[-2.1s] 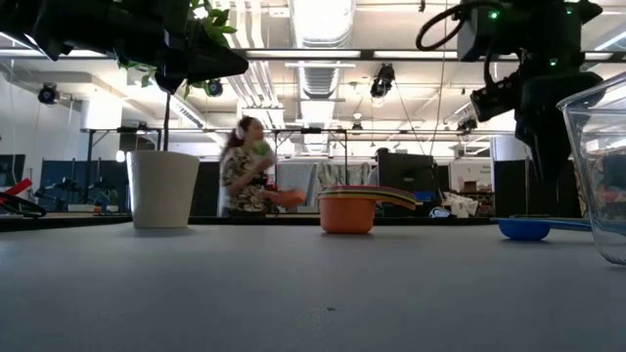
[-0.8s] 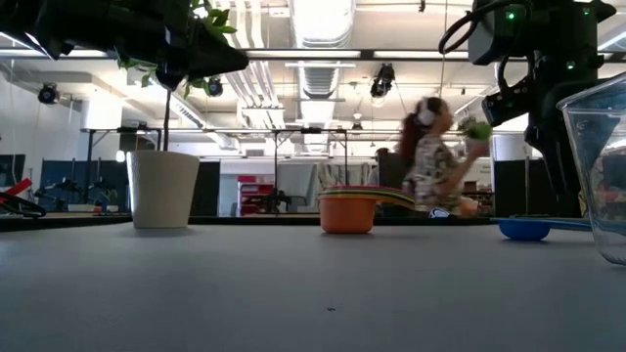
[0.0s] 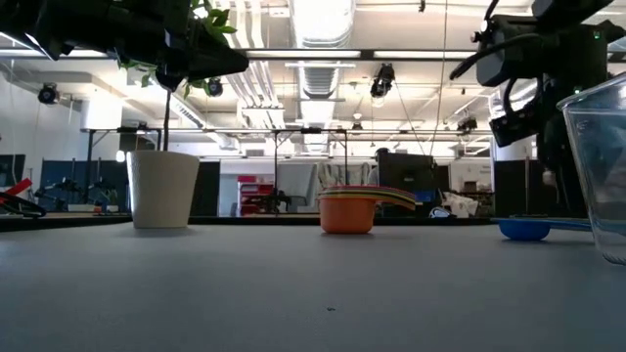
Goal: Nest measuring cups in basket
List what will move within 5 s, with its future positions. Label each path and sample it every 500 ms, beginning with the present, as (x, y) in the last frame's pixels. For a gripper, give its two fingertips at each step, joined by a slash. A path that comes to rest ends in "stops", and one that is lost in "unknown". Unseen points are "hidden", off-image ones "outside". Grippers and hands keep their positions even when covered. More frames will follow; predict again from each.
blue measuring cup: (538, 229) (535, 221) (533, 227) (531, 228) (460, 175) (384, 144) (370, 167) (364, 180) (362, 187) (360, 193) (360, 193)
robot's right gripper: (585, 219)/(573, 221) (579, 230)/(565, 231) (582, 232)/(565, 233) (586, 253)/(572, 250) (500, 193)/(494, 195) (411, 155)/(408, 156) (389, 187)/(386, 187) (387, 185)/(382, 187) (393, 184)/(387, 187) (379, 184)/(376, 188) (384, 219)/(377, 218)

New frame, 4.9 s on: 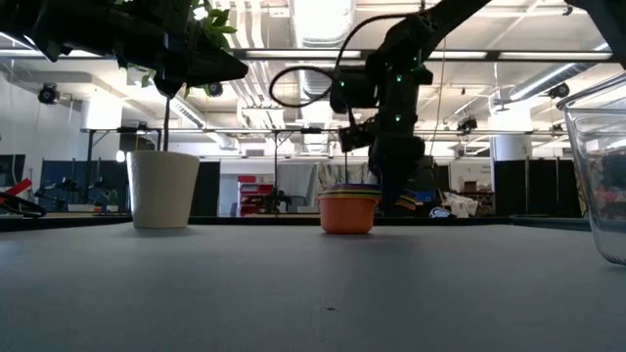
blue measuring cup: (360, 193) (360, 193) (358, 175) hidden hidden hidden hidden hidden hidden hidden hidden
nested measuring cups with orange outer cup: (358, 208) (358, 208) (355, 192) (392, 143) (458, 72) hidden hidden hidden hidden hidden hidden
robot's left gripper: (245, 75)/(246, 72) (245, 76)/(246, 74) (245, 77)/(246, 75) (244, 79)/(246, 77) (245, 78)/(247, 75) (247, 83)/(248, 80) (267, 78)/(268, 74) (300, 74)/(302, 71) (307, 62)/(309, 58) (306, 44)/(308, 39) (243, 8)/(243, 2)
robot's right gripper: (383, 212)/(378, 212) (377, 219)/(373, 218) (377, 207)/(375, 207) (399, 161)/(397, 163) (480, 101)/(473, 110) outside/(602, 19) outside outside outside outside outside

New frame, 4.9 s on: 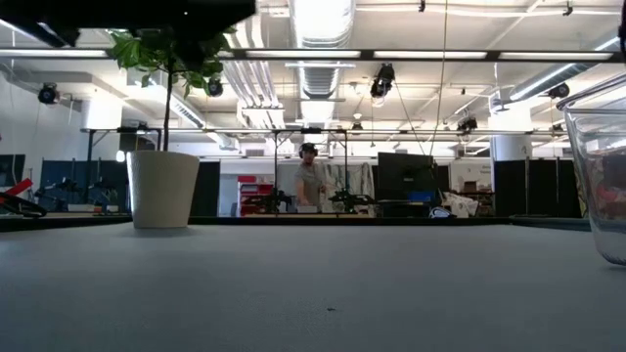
robot's left gripper: (265, 11)/(265, 5) outside (165, 23)/(164, 21) (146, 43)/(146, 43) (148, 85)/(148, 85) (147, 78)/(147, 78) stops
robot's right gripper: outside outside outside (536, 13)/(536, 13) (533, 57)/(533, 57) (521, 69)/(521, 69) stops

